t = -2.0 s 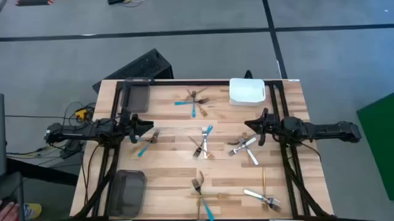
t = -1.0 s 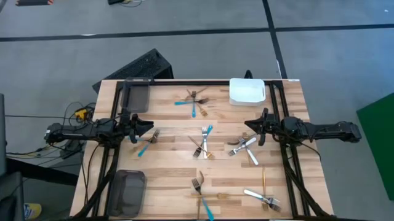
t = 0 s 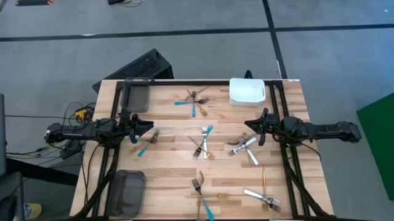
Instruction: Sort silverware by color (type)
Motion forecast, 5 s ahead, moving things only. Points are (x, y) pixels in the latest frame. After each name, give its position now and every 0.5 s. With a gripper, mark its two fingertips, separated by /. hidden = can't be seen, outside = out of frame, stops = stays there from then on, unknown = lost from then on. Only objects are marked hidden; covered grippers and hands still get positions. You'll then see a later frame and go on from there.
robot's left gripper: (154, 123)/(154, 126) (154, 123)/(154, 126) (150, 114)/(152, 116) (150, 114)/(151, 116) (149, 112)/(149, 115) (151, 119)/(151, 123) (158, 114)/(160, 118) (171, 110)/(175, 116) (172, 116)/(176, 124) (174, 125)/(177, 131) (170, 129)/(173, 135)
robot's right gripper: (244, 123)/(244, 122) (244, 123)/(244, 122) (244, 123)/(244, 122) (244, 123)/(244, 122) (247, 117)/(247, 116) (246, 112)/(245, 112) (238, 118)/(238, 117) (233, 121)/(233, 120) (242, 123)/(243, 120) (248, 132)/(249, 127) (250, 135)/(251, 130)

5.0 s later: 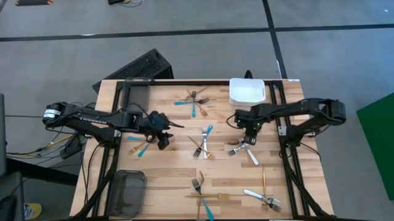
blue-handled fork: (244, 139) (244, 139) (247, 139) (250, 137) (251, 132) (255, 107) hidden hidden hidden (246, 94) (246, 94)
gold fork: (247, 149) (247, 149) (247, 148) (248, 146) (248, 143) (239, 134) stops
white-handled fork: (243, 147) (242, 146) (241, 146) (240, 150) (237, 155) stops
white-handled fork: (249, 151) (249, 151) (249, 151) (245, 155) (240, 161) stops
robot's left gripper: (170, 129)/(173, 135) (168, 132)/(171, 138) (167, 131)/(170, 138) (168, 129)/(171, 135) (173, 133)/(175, 138) (172, 133)/(175, 137) (173, 128)/(175, 133) (172, 127)/(174, 131) (172, 126)/(174, 130) (170, 123)/(173, 127) (171, 121)/(173, 126)
robot's right gripper: (250, 135)/(251, 130) (250, 140)/(251, 136) (251, 140)/(251, 140) (256, 141)/(257, 141) (253, 132)/(254, 132) (257, 111)/(257, 111) (250, 97)/(250, 97) (253, 94)/(254, 92) (245, 97)/(248, 94) (219, 113)/(222, 111) (213, 136)/(216, 134)

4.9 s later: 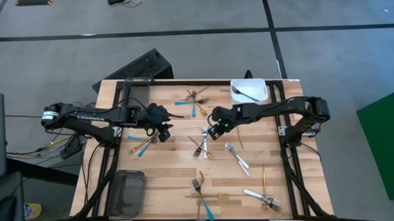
robot's left gripper: (170, 120)/(173, 125) (171, 124)/(172, 130) (162, 126)/(162, 132) (161, 126)/(162, 130) (161, 122)/(163, 126) (161, 118)/(163, 122) (160, 123)/(162, 128) (161, 126)/(163, 131) (159, 129)/(161, 133) (162, 124)/(164, 128) (168, 119)/(170, 123)
robot's right gripper: (213, 133)/(217, 131) (211, 144)/(215, 142) (213, 153)/(216, 152) (214, 139)/(218, 138) (212, 138)/(216, 137) (221, 129)/(225, 128) (232, 151)/(237, 149) (233, 150)/(240, 149) (232, 156)/(238, 153) (237, 153)/(243, 151) (235, 132)/(241, 130)

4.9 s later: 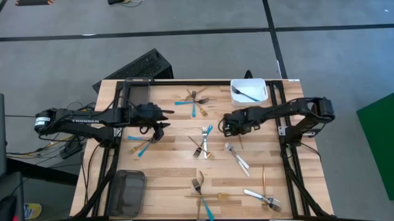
gold fork: (239, 134) (229, 126) (213, 116) (197, 96) (195, 96) (190, 90) (177, 83) (146, 81) (142, 86) hidden hidden
robot's left gripper: (168, 119)/(170, 124) (168, 119)/(170, 123) (175, 107)/(177, 111) (180, 93)/(183, 98) (191, 91)/(193, 95) (198, 87)/(198, 88) (181, 78)/(181, 78) (139, 82)/(139, 82) (137, 83)/(141, 83) (145, 82)/(151, 82) (154, 94)/(159, 97)
robot's right gripper: (235, 132)/(240, 131) (235, 135)/(238, 134) (211, 119)/(211, 119) (196, 98)/(197, 97) (195, 100)/(195, 99) (195, 98)/(195, 98) (197, 89)/(199, 87) (200, 90)/(203, 87) (200, 95)/(203, 92) (205, 102)/(208, 100) (224, 117)/(228, 115)

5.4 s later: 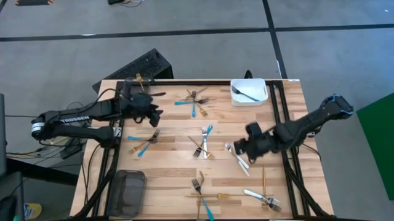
white-handled fork: (237, 155) (237, 155) (237, 155) (237, 155) (237, 155) (237, 155) (237, 155) (237, 155) (237, 156) (234, 157) (221, 150)
robot's left gripper: (159, 107)/(163, 111) (171, 115)/(173, 120) (179, 123)/(182, 126) (167, 108)/(171, 111) (155, 108)/(158, 114) (163, 126)/(165, 132) (163, 133)/(165, 139) (163, 131)/(166, 137) (163, 130)/(166, 135) (163, 129)/(166, 134) (166, 128)/(169, 134)
robot's right gripper: (237, 143)/(243, 141) (253, 174)/(258, 170) (260, 191)/(264, 185) (252, 183)/(256, 178) (235, 186)/(239, 183) (235, 160)/(238, 159) (235, 162)/(239, 160) (236, 162)/(240, 159) (237, 160)/(240, 157) (234, 160)/(235, 159) (223, 149)/(224, 148)

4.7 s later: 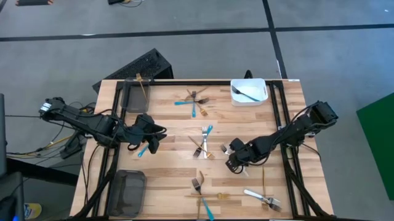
white-handled fork: (233, 157) (213, 145) (208, 138) (204, 133) (198, 133) (183, 129) (141, 159) (134, 184) (147, 201) (166, 201) (182, 201)
robot's left gripper: (163, 130)/(166, 135) (177, 134)/(179, 140) (195, 136)/(196, 144) (202, 132)/(202, 139) (203, 127)/(203, 133) (191, 132)/(191, 132) (145, 167)/(146, 168) (133, 197)/(133, 197) (131, 199)/(132, 201) (130, 188)/(132, 192) (153, 167)/(154, 174)
robot's right gripper: (233, 158)/(234, 158) (208, 140)/(208, 140) (204, 132)/(204, 132) (203, 128)/(203, 127) (195, 127)/(195, 127) (192, 116)/(193, 114) (192, 120)/(193, 118) (193, 122)/(194, 120) (194, 127)/(196, 125) (201, 137)/(203, 135) (213, 151)/(215, 149)

